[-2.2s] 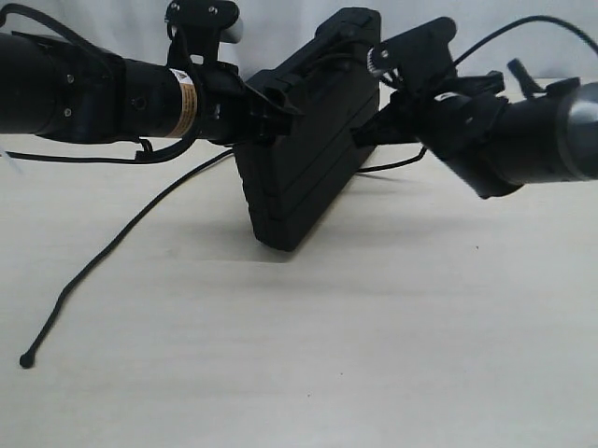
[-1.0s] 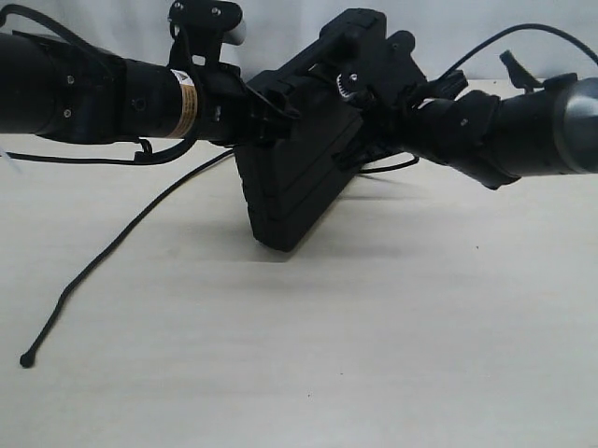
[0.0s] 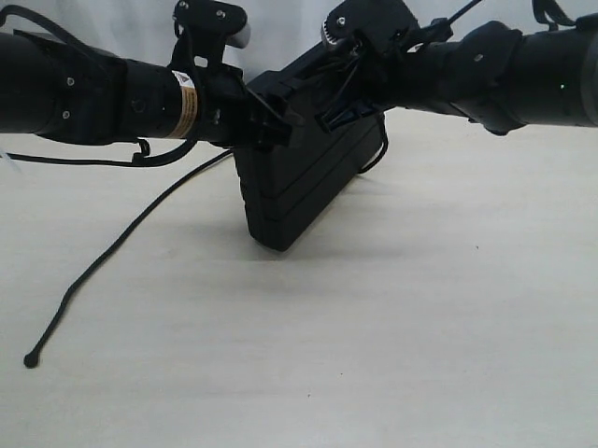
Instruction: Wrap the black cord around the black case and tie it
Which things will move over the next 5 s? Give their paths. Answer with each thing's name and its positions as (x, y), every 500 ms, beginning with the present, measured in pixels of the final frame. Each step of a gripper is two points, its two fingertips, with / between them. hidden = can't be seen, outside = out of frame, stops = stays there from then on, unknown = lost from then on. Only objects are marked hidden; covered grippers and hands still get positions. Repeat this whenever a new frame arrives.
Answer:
black case: (310, 133) (310, 133) (310, 133) (311, 133) (313, 132) (314, 133) (318, 144) (321, 149) (323, 153) (334, 152) (339, 163)
black cord: (161, 198) (161, 198) (165, 194) (168, 191) (168, 191) (168, 191) (167, 191) (166, 190) (166, 190) (169, 181) (168, 181)
robot's left gripper: (261, 112)/(303, 127) (262, 112)/(303, 128) (260, 111)/(301, 128) (260, 111)/(301, 129) (260, 109)/(299, 131) (261, 107)/(298, 134) (283, 107)/(316, 148) (293, 112)/(326, 154) (304, 88)/(350, 140) (290, 62)/(351, 107) (268, 113)/(319, 111)
robot's right gripper: (340, 75)/(349, 69) (330, 88)/(345, 76) (309, 103)/(358, 58) (393, 63)/(451, 45) (398, 36)/(450, 49) (340, 56)/(386, 81) (337, 61)/(373, 96) (346, 76)/(372, 101) (348, 76)/(375, 99) (370, 92)/(395, 105) (375, 115)/(392, 120)

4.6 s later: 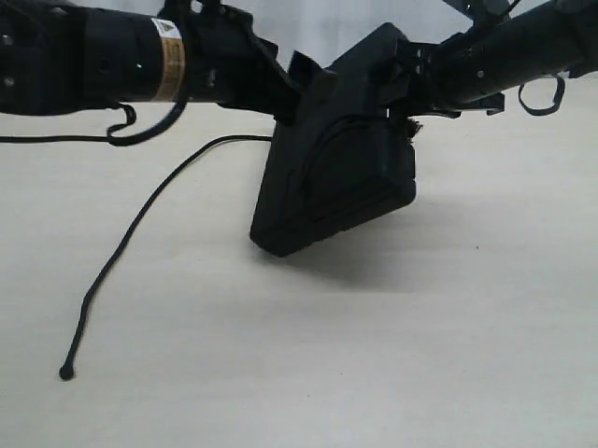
black case: (336, 151) (340, 166) (344, 181) (349, 188) (349, 195) (353, 209) (357, 215) stops
black cord: (170, 178) (167, 181) (165, 184) (163, 186) (164, 186) (171, 187) (175, 187) (175, 187) (176, 185) (183, 178) (192, 172)
robot's left gripper: (275, 56)/(337, 88) (278, 138)/(326, 134) (309, 169)/(351, 181) (332, 179)/(343, 188) (335, 127)/(337, 128) (331, 127)/(333, 129) (327, 138)/(329, 141) (315, 132)/(316, 135) (314, 132)/(316, 134) (244, 71)/(304, 137) (112, 131)/(185, 174)
robot's right gripper: (376, 98)/(397, 107) (375, 115)/(392, 120) (375, 115)/(392, 120) (376, 115)/(392, 120) (389, 144)/(406, 145) (393, 137)/(432, 140) (410, 115)/(466, 103) (372, 161)/(403, 125) (335, 146)/(341, 138) (344, 133)/(346, 130) (364, 124)/(367, 121)

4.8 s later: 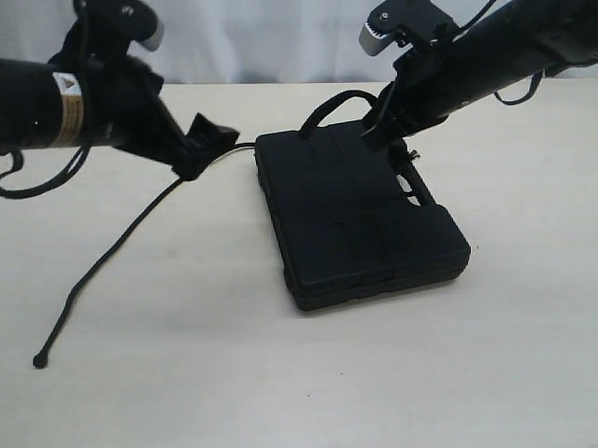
black cord: (192, 172) (192, 172) (192, 172) (192, 172) (192, 172) (192, 172) (193, 171) (194, 170) (207, 186) (235, 220) (259, 214)
robot's left gripper: (159, 89)/(230, 140) (189, 190)/(247, 218) (67, 102)/(114, 182) (75, 241)/(146, 272) (72, 245)/(119, 261) (76, 254)/(114, 267) (75, 256)/(113, 268) (80, 269)/(118, 279) (109, 297)/(111, 298) (104, 381)/(106, 382) (167, 369)/(169, 369)
robot's right gripper: (366, 124)/(368, 122) (361, 121)/(364, 119) (361, 118)/(364, 116) (358, 121)/(361, 118) (356, 120)/(359, 118) (355, 120)/(358, 118) (355, 120)/(358, 118) (355, 120)/(358, 118) (355, 120)/(358, 118) (351, 117)/(354, 115) (350, 118)/(353, 116)

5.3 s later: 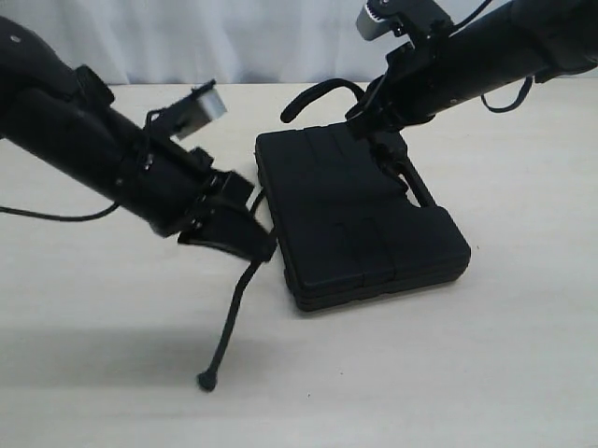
black cord: (276, 207) (286, 188) (296, 169) (311, 169) (304, 246) (311, 261) (313, 261) (318, 260) (349, 203) (346, 144) (321, 115)
robot's left gripper: (267, 261)/(268, 261) (257, 121)/(258, 120) (226, 147)/(259, 122) (200, 89)/(263, 87) (261, 213)/(249, 282) (325, 295)/(259, 354) (326, 333)/(269, 373) (308, 341)/(305, 343) (336, 259)/(335, 262) (289, 184)/(290, 186) (254, 190)/(255, 190)
robot's right gripper: (350, 119)/(353, 117) (348, 119)/(351, 117) (348, 116)/(351, 114) (348, 117)/(351, 114) (369, 107)/(372, 105) (369, 107)/(372, 105) (369, 107)/(372, 105) (369, 107)/(372, 105) (368, 107)/(371, 105) (367, 92)/(371, 90) (370, 85)/(374, 83)

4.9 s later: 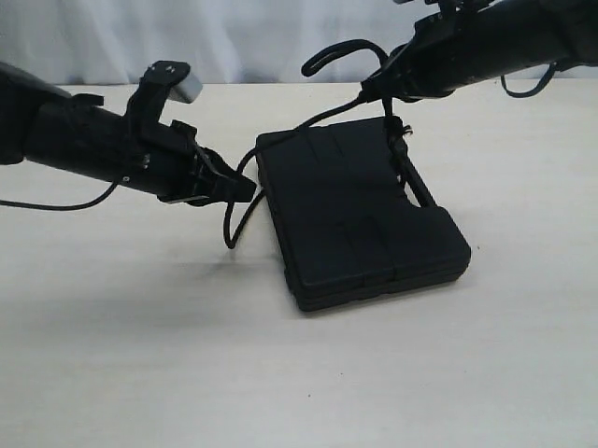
black cord: (322, 118) (313, 105) (308, 105) (306, 107) (303, 109) (301, 110) (303, 111) (307, 115) (315, 141) (350, 171) (369, 191)
robot's left gripper: (253, 192)/(255, 193) (261, 181)/(262, 181) (254, 177)/(256, 178) (240, 166)/(241, 166) (238, 164)/(239, 164) (238, 164)/(239, 164) (244, 170)/(245, 170) (251, 162)/(252, 162) (212, 190)/(235, 209) (233, 170)/(269, 234) (341, 182)/(371, 255)
robot's right gripper: (370, 86)/(373, 85) (371, 83)/(374, 82) (371, 83)/(374, 82) (371, 83)/(374, 82) (371, 84)/(374, 82) (367, 108)/(371, 107) (360, 110)/(364, 110) (355, 116)/(359, 116) (374, 110)/(378, 109) (415, 98)/(418, 97) (414, 99)/(417, 99)

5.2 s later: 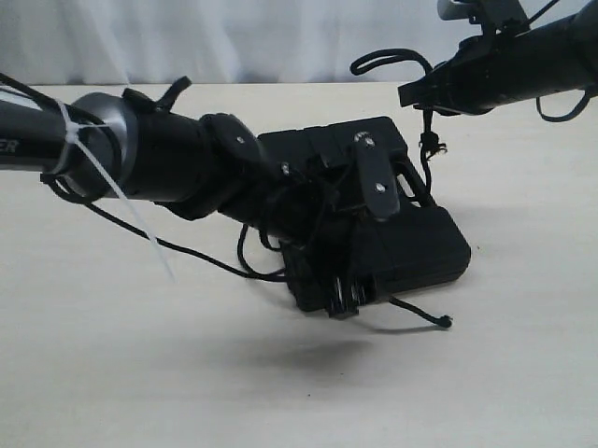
black cord: (369, 201) (372, 201) (374, 201) (374, 200) (371, 181) (359, 122) (355, 118) (352, 114) (350, 109) (349, 108) (346, 112)
robot's left gripper: (375, 219)/(391, 301) (430, 280)/(412, 353) (419, 273)/(404, 332) (401, 325)/(381, 365) (407, 281)/(406, 283) (324, 157)/(325, 158) (368, 133)/(370, 133) (355, 105)/(356, 105) (356, 83)/(358, 83) (339, 81)/(340, 82) (334, 76)/(335, 76)
robot's right gripper: (414, 99)/(417, 99) (413, 102)/(416, 101) (413, 102)/(416, 101) (413, 102)/(416, 101) (413, 102)/(416, 101) (415, 86)/(419, 85) (415, 85)/(419, 85) (416, 85)/(419, 85) (416, 85)/(420, 84) (415, 86)/(419, 85) (403, 105)/(407, 105)

